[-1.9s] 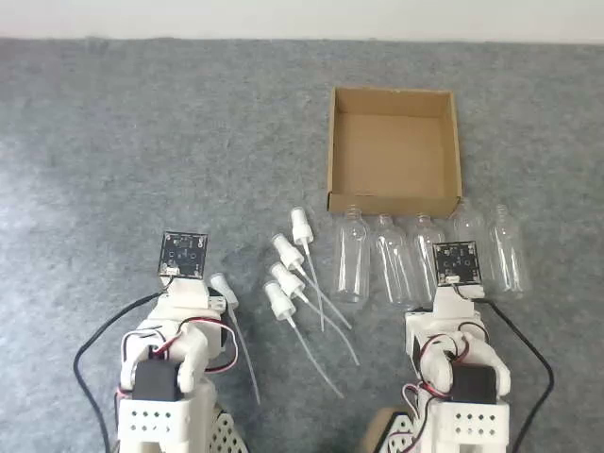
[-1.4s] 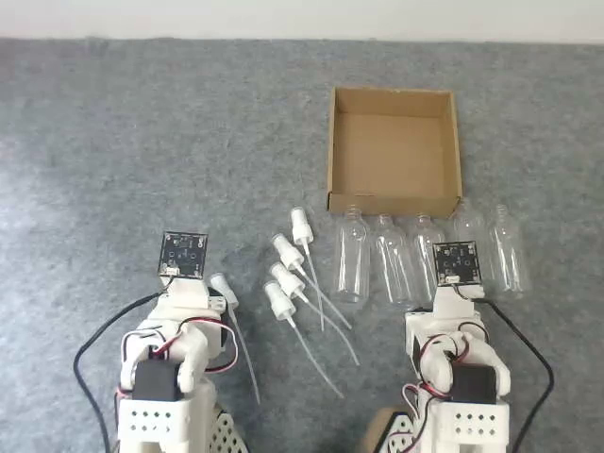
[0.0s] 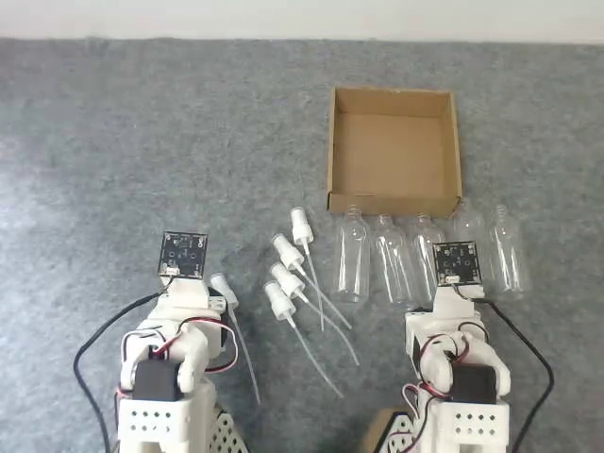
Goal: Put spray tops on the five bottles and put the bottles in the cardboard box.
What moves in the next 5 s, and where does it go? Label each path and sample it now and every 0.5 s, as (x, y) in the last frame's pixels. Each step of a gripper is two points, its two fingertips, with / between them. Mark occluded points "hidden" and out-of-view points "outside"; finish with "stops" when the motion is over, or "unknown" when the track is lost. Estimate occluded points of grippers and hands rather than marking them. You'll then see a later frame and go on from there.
clear plastic bottle: (430, 261) (438, 248) (442, 243) (438, 245) (436, 245) (436, 245) (434, 245) (431, 245) (428, 245) (425, 246) (422, 247)
clear plastic bottle: (472, 245) (477, 245) (479, 244) (475, 243) (473, 243) (471, 243) (469, 243) (467, 243) (464, 244) (461, 245) (458, 246)
left gripper: (186, 287)/(195, 288) (186, 287)/(195, 288) (186, 287)/(195, 288) (188, 286)/(198, 288) (188, 286)/(197, 289) (186, 286)/(195, 290) (185, 286)/(193, 291) (185, 286)/(193, 291) (185, 286)/(193, 291) (181, 282)/(192, 289) (163, 263)/(186, 279)
right gripper: (437, 296)/(447, 295) (437, 281)/(451, 281) (435, 275)/(452, 274) (435, 281)/(451, 274) (458, 258)/(478, 249) (487, 227)/(511, 216) (508, 207)/(537, 195) (501, 226)/(533, 216) (493, 246)/(529, 236) (488, 264)/(527, 254) (493, 275)/(533, 262)

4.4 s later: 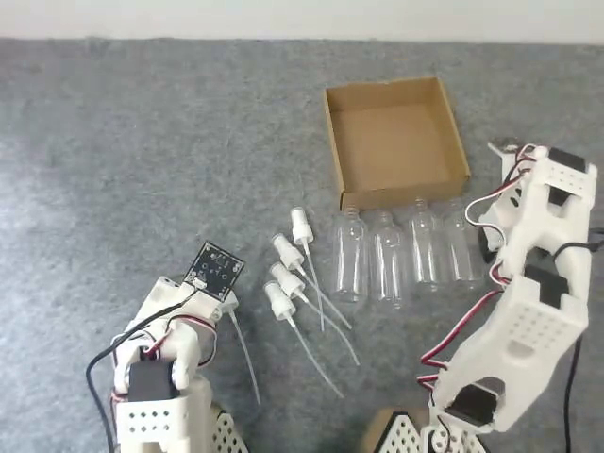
white spray top with tube: (230, 312) (230, 312) (230, 312) (230, 312) (225, 314) (219, 315) (200, 317) (196, 309) (232, 260) stops
left gripper: (185, 286)/(193, 291) (167, 267)/(187, 281) (156, 248)/(187, 268) (174, 232)/(209, 239) (187, 252)/(220, 255) (199, 281)/(228, 282) (200, 287)/(224, 293) (198, 279)/(219, 286) (231, 232)/(251, 237) (232, 236)/(251, 241) (230, 238)/(249, 242)
right gripper: (487, 261)/(526, 253) (492, 273)/(531, 260) (500, 284)/(540, 267) (525, 292)/(560, 274) (530, 293)/(564, 275) (531, 292)/(564, 275) (531, 292)/(564, 275) (531, 292)/(564, 275) (533, 289)/(566, 272) (533, 289)/(565, 270) (529, 277)/(561, 259)

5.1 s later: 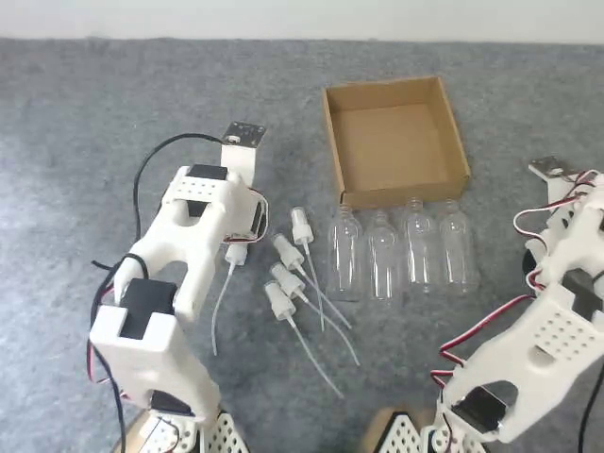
white spray top with tube: (232, 264) (231, 265) (222, 244) (201, 227) (177, 222) (152, 218) (170, 215) (216, 212) (255, 210) (264, 210) (268, 219)
left gripper: (229, 238)/(248, 242) (229, 239)/(248, 243) (220, 215)/(239, 219) (188, 198)/(209, 199) (145, 197)/(168, 193) (102, 196)/(128, 188) (117, 193)/(144, 186) (170, 188)/(199, 185) (214, 187)/(246, 188) (223, 195)/(266, 200) (178, 172)/(218, 168)
right gripper: (528, 275)/(560, 257) (525, 278)/(557, 259) (551, 247)/(583, 227) (509, 233)/(539, 211) (409, 249)/(434, 222) (308, 265)/(330, 233) (264, 264)/(285, 230) (259, 252)/(282, 217) (255, 244)/(280, 207) (263, 250)/(287, 210) (267, 256)/(293, 218)

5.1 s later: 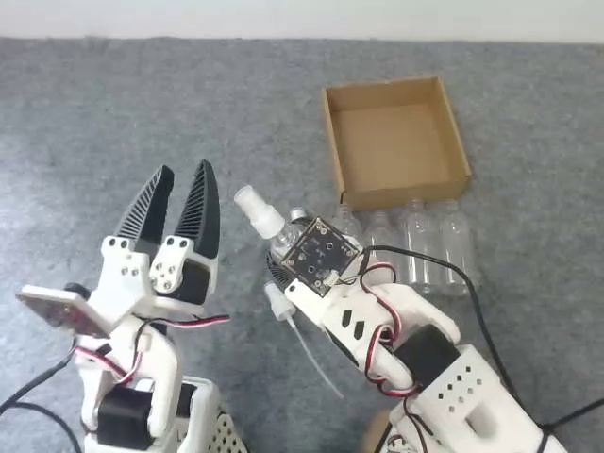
clear plastic bottle: (302, 254) (308, 248) (314, 242) (326, 217) (360, 115) (300, 166) (317, 166) (288, 184) (355, 119) (355, 91) (361, 91)
white spray top with tube: (268, 221) (281, 214) (294, 207) (313, 179) (358, 62) (293, 118) (310, 115) (278, 133) (352, 76) (356, 52) (365, 54)
left gripper: (166, 166)/(205, 160) (179, 172)/(217, 167) (191, 178)/(229, 174) (213, 186)/(251, 187) (272, 205)/(311, 224) (259, 196)/(306, 226) (258, 197)/(308, 217) (265, 202)/(312, 232) (255, 198)/(305, 214) (257, 200)/(283, 208) (257, 200)/(283, 208)
right gripper: (268, 257)/(294, 220) (276, 248)/(307, 212) (284, 240)/(319, 204) (295, 211)/(337, 181) (323, 100)/(379, 93) (272, 164)/(321, 146) (285, 160)/(340, 143) (248, 168)/(304, 150) (321, 102)/(374, 89) (327, 69)/(372, 64) (339, 67)/(380, 65)

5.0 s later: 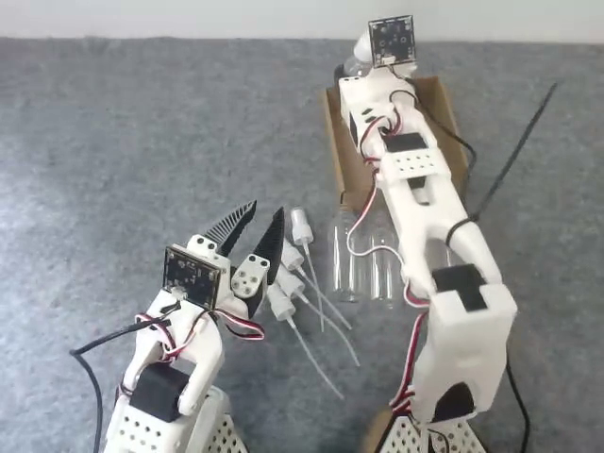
clear plastic bottle: (361, 91) (361, 107) (363, 114) hidden hidden hidden hidden (375, 122) stops
white spray top with tube: (365, 54) (366, 70) (368, 78) hidden hidden hidden hidden hidden (381, 89) stops
right gripper: (339, 67)/(380, 65) (343, 89)/(381, 85) (345, 99)/(385, 93) (346, 100)/(391, 94) (347, 101)/(397, 94) (351, 90)/(406, 86) (363, 54)/(427, 55) (440, 46)/(500, 46) (551, 91)/(593, 88) (520, 115)/(560, 113) (487, 116)/(524, 114)

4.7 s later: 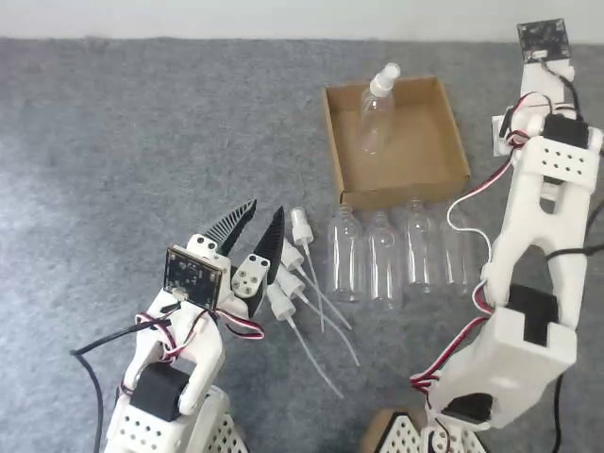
cardboard box: (396, 143) (396, 143) (396, 143) (396, 143) (396, 144) (392, 145) (392, 148) (392, 150) (392, 150) (390, 158) (389, 162)
clear plastic bottle: (375, 122) (375, 122) (375, 122) (375, 122) (375, 122) (374, 123) (377, 126) (377, 127) (377, 127) (374, 134) (374, 139)
clear plastic bottle: (345, 255) (345, 255) (345, 255) (345, 255) (345, 255) (345, 255) (345, 255) (345, 255) (345, 255) (347, 265) (348, 272)
clear plastic bottle: (420, 247) (420, 247) (420, 247) (420, 247) (420, 248) (420, 249) (422, 257) (422, 260) (422, 260) (422, 264) (423, 267)
clear plastic bottle: (457, 247) (457, 247) (457, 247) (457, 247) (457, 248) (458, 249) (460, 257) (461, 260) (461, 260) (461, 264) (462, 266)
white spray top with tube: (381, 89) (381, 89) (381, 89) (381, 89) (381, 89) (379, 91) (382, 94) (383, 96) (383, 96) (380, 105) (381, 110)
right gripper: (508, 125)/(547, 123) (473, 110)/(508, 108) (456, 115)/(485, 113) (452, 134)/(474, 131) (448, 150)/(465, 147) (449, 152)/(462, 150) (450, 158)/(461, 154) (451, 160)/(461, 156) (451, 161)/(461, 156) (451, 170)/(460, 163) (449, 176)/(460, 169)

